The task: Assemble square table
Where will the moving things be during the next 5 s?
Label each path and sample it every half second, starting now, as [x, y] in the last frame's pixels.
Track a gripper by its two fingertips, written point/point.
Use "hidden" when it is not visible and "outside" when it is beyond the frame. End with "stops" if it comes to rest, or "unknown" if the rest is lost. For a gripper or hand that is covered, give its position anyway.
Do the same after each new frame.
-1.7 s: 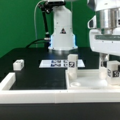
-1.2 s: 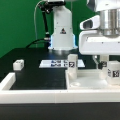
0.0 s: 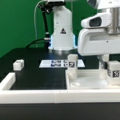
gripper: [106, 69]/outside [108, 69]/[118, 68] [110, 68]/[119, 69] [112, 68]/[119, 70] [108, 67]/outside [104, 69]/outside [104, 69]/outside [106, 70]/outside [110, 69]/[119, 69] [109, 69]/[119, 69] [110, 69]/[119, 70]

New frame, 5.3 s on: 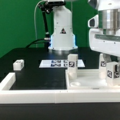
gripper: [111, 68]/[118, 71] [108, 67]/outside [105, 68]/outside [104, 70]/outside [103, 70]/outside [106, 70]/[119, 69] [108, 70]/[118, 69] [109, 70]/[119, 70] [111, 69]/[119, 71] [112, 69]/[117, 71] [109, 68]/outside

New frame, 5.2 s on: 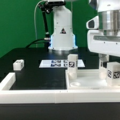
white table leg: [114, 75] [114, 75] [114, 75] [114, 75] [114, 75] [113, 75] [109, 75] stops
white square tabletop: [95, 81] [95, 81] [95, 81] [95, 81] [94, 81] [94, 81] [90, 81] stops
gripper: [107, 68]/outside [106, 69]/outside [103, 71]/outside [103, 72]/outside [108, 71]/[118, 70] [108, 71]/[119, 71] [102, 70]/[117, 72] [97, 61]/[119, 61] [72, 50]/[94, 50] [61, 53]/[83, 53] [45, 55]/[66, 55]

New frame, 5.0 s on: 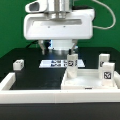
gripper: [45, 55]/[66, 55] [22, 57]/[41, 57] [10, 56]/[28, 57] [3, 58]/[20, 60] [3, 58]/[19, 60] [4, 59]/[20, 60] [8, 58]/[24, 58] [9, 58]/[25, 59] [10, 62]/[25, 62] [9, 61]/[24, 60] [9, 62]/[24, 61]

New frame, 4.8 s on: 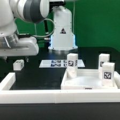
white table leg: [19, 65] [19, 65] [19, 65] [19, 65] [19, 65] [20, 61] [21, 55] [23, 55] [26, 56] [29, 56] [33, 55]
gripper: [9, 62]/[24, 61] [8, 62]/[23, 62] [11, 64]/[25, 63] [13, 65]/[27, 65] [16, 65]/[22, 65] [17, 62]/[24, 62] [19, 55]/[25, 54] [20, 55]/[27, 54] [23, 56]/[30, 55] [18, 56]/[26, 57] [29, 55]/[37, 55]

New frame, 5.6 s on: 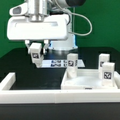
white table leg: [37, 55] [50, 56] [51, 56] [57, 62] [63, 61] [64, 63] [69, 67] [70, 72] [69, 72] stops
gripper: [32, 54]/[41, 54] [44, 56]/[53, 56] [49, 55]/[59, 54] [52, 60]/[61, 61] [59, 60]/[68, 60] [60, 61]/[70, 62] [64, 65]/[74, 65] [65, 71]/[75, 71] [65, 72]/[74, 72] [60, 72]/[80, 73] [59, 67]/[81, 67]

